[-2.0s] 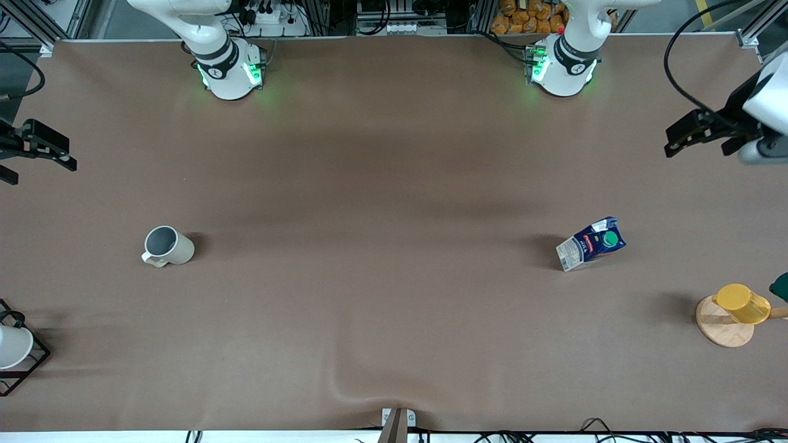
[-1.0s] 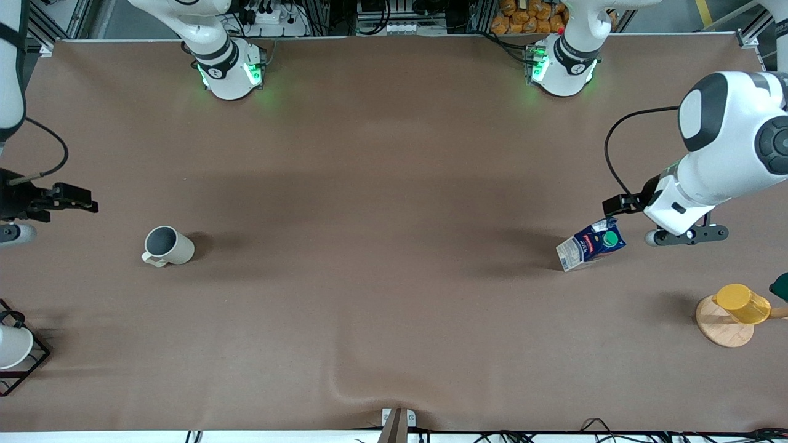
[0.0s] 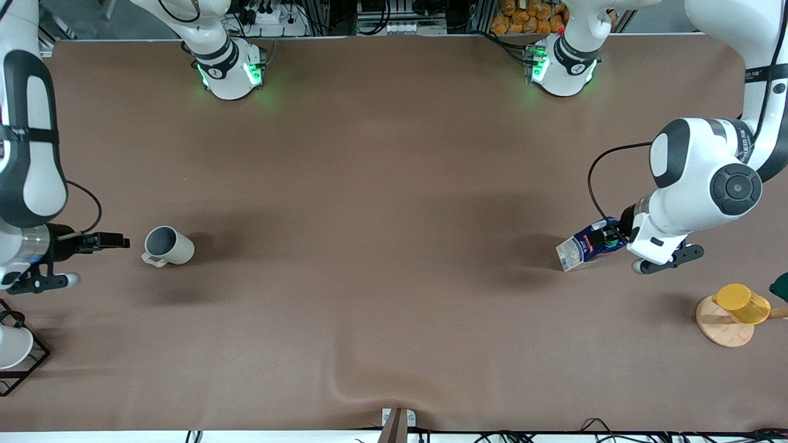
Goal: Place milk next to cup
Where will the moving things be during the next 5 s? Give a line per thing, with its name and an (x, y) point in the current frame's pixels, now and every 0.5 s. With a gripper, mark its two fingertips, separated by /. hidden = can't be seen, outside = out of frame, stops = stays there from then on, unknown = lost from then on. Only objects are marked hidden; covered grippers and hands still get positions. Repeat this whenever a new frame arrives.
grey mug: (169, 246) (169, 246) (169, 246) (170, 247) (199, 244) (232, 240) (270, 238) (324, 243) (379, 247) (386, 247) (385, 247)
blue and white milk carton: (591, 244) (589, 247) (588, 250) (575, 246) (567, 243) (560, 241) (551, 239) (538, 232) (525, 225) (492, 205) (453, 182)
robot's left gripper: (593, 240)/(628, 228) (596, 240)/(614, 234) (597, 243)/(612, 238) (580, 236)/(597, 232) (558, 230)/(575, 226) (556, 231)/(573, 226) (565, 232)/(581, 228) (569, 234)/(586, 229) (534, 215)/(551, 212) (495, 190)/(512, 186) (447, 166)/(464, 164)
robot's right gripper: (92, 249)/(127, 243) (113, 255)/(145, 250) (133, 251)/(158, 246) (149, 248)/(152, 248) (144, 248)/(145, 248) (190, 240)/(191, 240) (252, 233)/(254, 234) (337, 235)/(339, 236) (376, 237)/(377, 237) (371, 234)/(381, 240) (350, 229)/(377, 249)

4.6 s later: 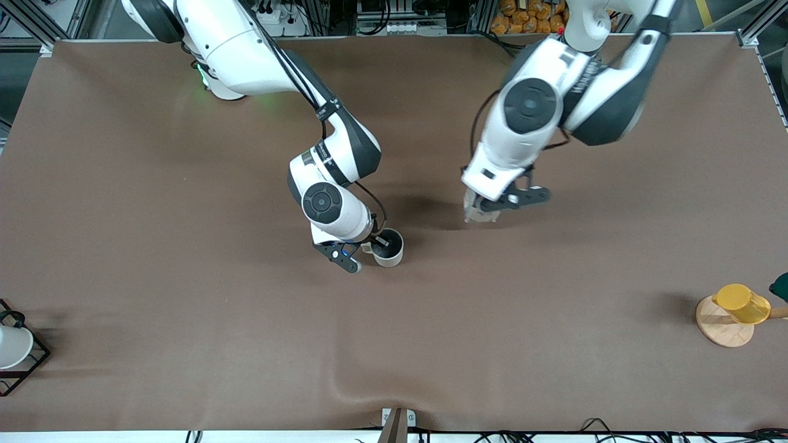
blue and white milk carton: (483, 199) (445, 179) (426, 180) (410, 184) (401, 192) (394, 196) stops
robot's left gripper: (483, 184)/(500, 181) (438, 162)/(455, 160) (416, 169)/(432, 166) (400, 173)/(415, 171) (393, 182)/(408, 180) (388, 187)/(403, 186) (386, 190)/(405, 188) (377, 189)/(414, 185) (411, 174)/(454, 165) (545, 183)/(593, 169) (641, 196)/(691, 181)
robot's right gripper: (369, 232)/(383, 241) (344, 230)/(372, 249) (261, 229)/(295, 243) (165, 251)/(205, 256) (122, 242)/(164, 244) (74, 219)/(118, 219) (73, 218)/(115, 217) (38, 210)/(86, 207) (33, 198)/(85, 191) stops

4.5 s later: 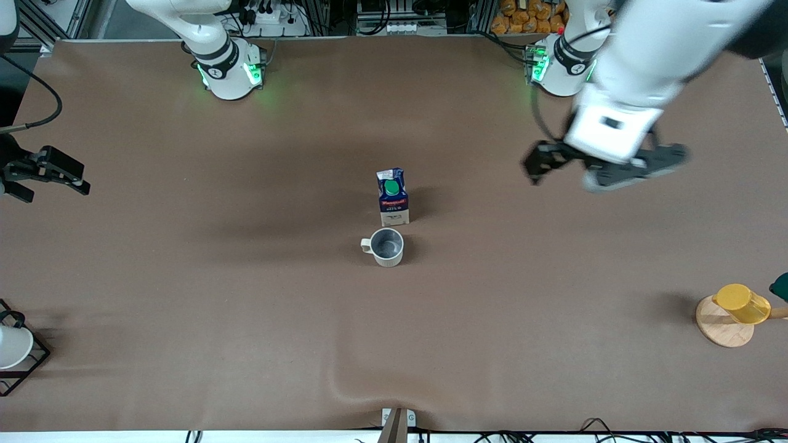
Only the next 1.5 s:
robot's left gripper: (535, 182)/(583, 168) (638, 196)/(688, 182) (658, 192)/(707, 177) (669, 170)/(719, 161)

